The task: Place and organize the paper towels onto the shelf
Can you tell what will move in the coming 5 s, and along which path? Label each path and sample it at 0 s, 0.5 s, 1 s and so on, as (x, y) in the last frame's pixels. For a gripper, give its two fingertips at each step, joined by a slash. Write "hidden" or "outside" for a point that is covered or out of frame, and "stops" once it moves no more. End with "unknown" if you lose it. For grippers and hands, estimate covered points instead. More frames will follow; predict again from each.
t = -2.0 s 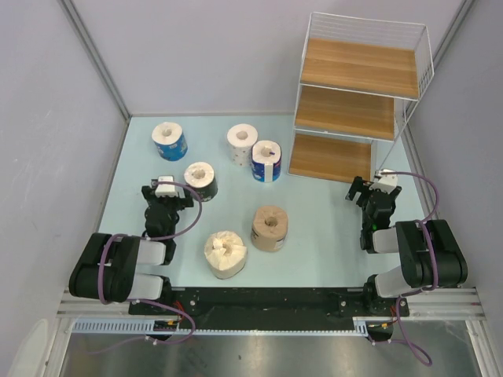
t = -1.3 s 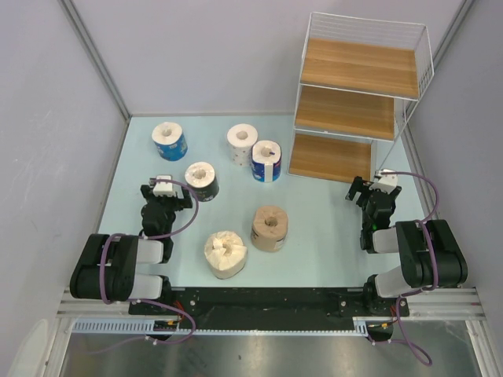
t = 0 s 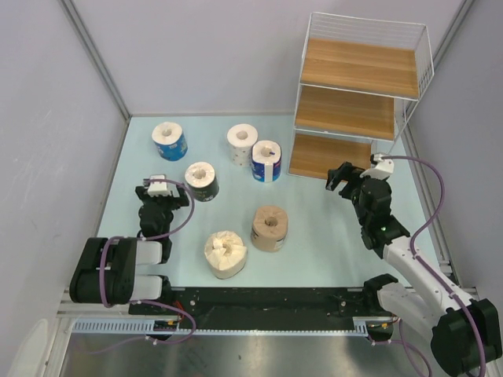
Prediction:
brown-wrapped paper roll: (270, 228) (270, 228) (270, 228) (270, 228) (270, 228) (270, 228) (270, 228) (270, 228) (270, 228) (281, 211) (295, 178)
robot's left gripper: (156, 185)/(182, 183) (160, 168)/(186, 163) (170, 172)/(195, 167) (174, 181)/(200, 177) (173, 187)/(199, 185) (175, 187)/(200, 185) (175, 187)/(201, 186) (176, 188)/(201, 186) (174, 188)/(200, 186) stops
robot's right gripper: (331, 171)/(355, 177) (323, 190)/(347, 195) (333, 189)/(354, 199) (282, 202)/(304, 202) (267, 210)/(290, 205) (271, 221)/(295, 213) (271, 221)/(294, 213) (273, 220)/(286, 215) (276, 219)/(284, 216) (288, 204)/(296, 202) (305, 173)/(313, 171)

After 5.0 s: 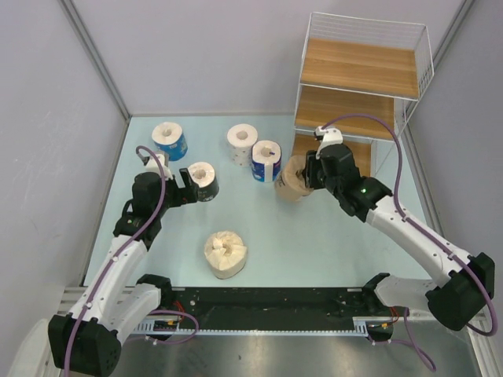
brown-wrapped paper roll: (295, 179) (311, 160) (316, 156) (315, 153) (316, 157) (317, 156) (317, 157) (317, 156) (318, 156) (320, 150) (320, 149)
robot's right gripper: (305, 172)/(313, 171) (323, 154)/(331, 153) (327, 151)/(336, 151) (326, 148)/(334, 149) (326, 155)/(334, 156) (325, 154)/(332, 155) (322, 158)/(329, 159) (324, 156)/(331, 157) (324, 155)/(335, 157) (328, 144)/(343, 147) (274, 187)/(292, 182)

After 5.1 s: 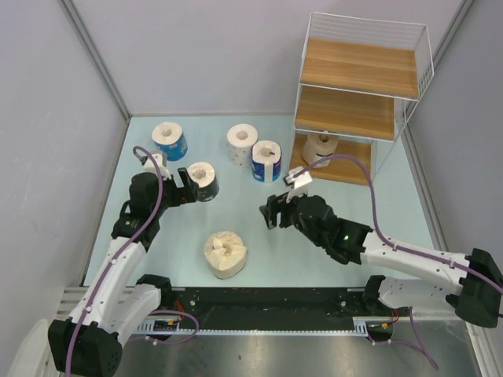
cream-wrapped paper roll: (226, 254) (226, 254) (226, 254) (226, 255) (227, 254) (234, 244) (274, 207) (314, 185) (334, 172) (343, 164) (348, 158)
robot's right gripper: (261, 208)/(280, 199) (237, 244)/(253, 230) (225, 247)/(239, 233) (225, 248)/(239, 236) (228, 244)/(234, 238) (238, 234)/(245, 228) (282, 195)/(291, 193) (323, 177)/(331, 178) (344, 167)/(352, 169) (358, 160)/(365, 164) (358, 156)/(365, 160)

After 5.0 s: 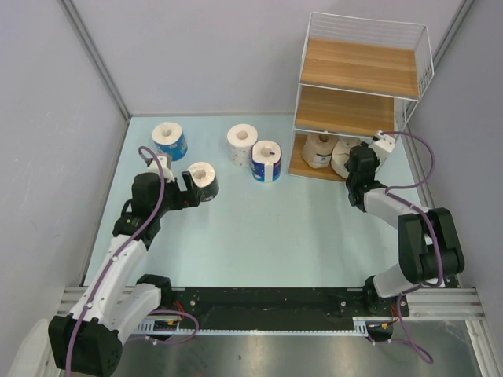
black-wrapped paper roll: (201, 181) (201, 181) (201, 181) (201, 181) (201, 181) (201, 181) (201, 181) (201, 181) (203, 182) (215, 180) (238, 173)
robot's left gripper: (176, 193)/(200, 190) (176, 193)/(200, 190) (176, 193)/(200, 190) (176, 193)/(200, 190) (176, 193)/(201, 190) (165, 182)/(191, 176) (171, 181)/(193, 175) (174, 180)/(196, 174) (185, 179)/(200, 175) (199, 179)/(209, 177) (226, 167)/(232, 166)
robot's right gripper: (358, 156)/(365, 160) (356, 153)/(365, 158) (353, 152)/(369, 161) (345, 153)/(363, 162) (278, 184)/(297, 181) (263, 192)/(284, 186) (278, 195)/(299, 191) (287, 197)/(308, 194) (290, 199)/(312, 196) (293, 198)/(315, 197) (287, 193)/(308, 191)

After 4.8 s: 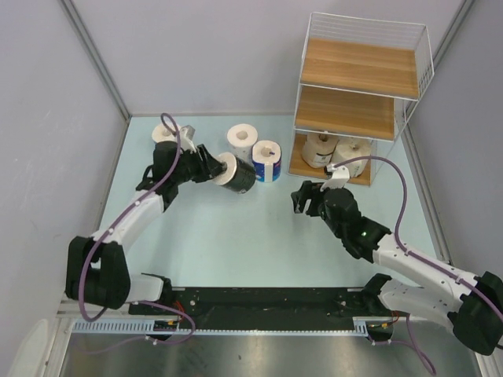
black-wrapped paper roll: (234, 173) (247, 175) (258, 176) (262, 178) (265, 179) (277, 178) (309, 174) (316, 193) (317, 221) (311, 230) (311, 230)
robot's left gripper: (219, 169)/(227, 167) (238, 168)/(242, 167) (246, 170)/(248, 170) (251, 171)/(253, 171) (255, 172)/(256, 172) (256, 175)/(259, 175) (241, 181)/(246, 179) (231, 181)/(241, 180) (223, 182)/(235, 182) stops
robot's right gripper: (293, 194)/(314, 193) (270, 189)/(285, 184) (265, 186)/(274, 180) (264, 185)/(271, 182) (266, 184)/(271, 182) (278, 180)/(283, 179) (307, 178)/(315, 179) (312, 187)/(323, 188) (304, 225)/(317, 221) (290, 227)/(315, 215) (321, 197)/(349, 197)

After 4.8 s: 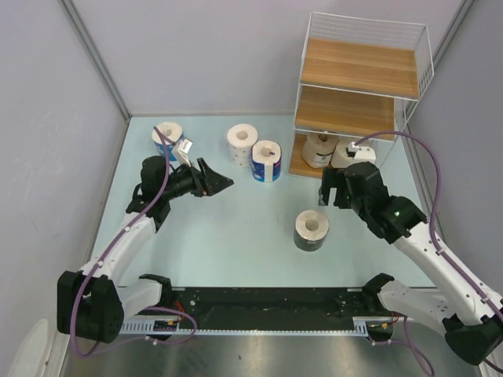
black-wrapped paper roll: (311, 230) (311, 230) (311, 230) (311, 230) (309, 218) (319, 175) (333, 137) (337, 117) (335, 112) (332, 109) (330, 106)
robot's left gripper: (221, 181)/(232, 181) (223, 181)/(233, 182) (223, 183)/(234, 184) (223, 184)/(234, 184) (223, 187)/(234, 187) (222, 187)/(233, 187) (209, 185)/(224, 185) (207, 184)/(223, 185) (206, 184)/(222, 184) stops
robot's right gripper: (320, 191)/(350, 191) (316, 210)/(341, 210) (311, 219)/(332, 219) (313, 226)/(330, 226) (316, 223)/(326, 222) (328, 172)/(339, 171) (344, 127)/(355, 129) (347, 113)/(358, 115) (344, 109)/(355, 112) (338, 106)/(357, 109) (340, 97)/(360, 102)

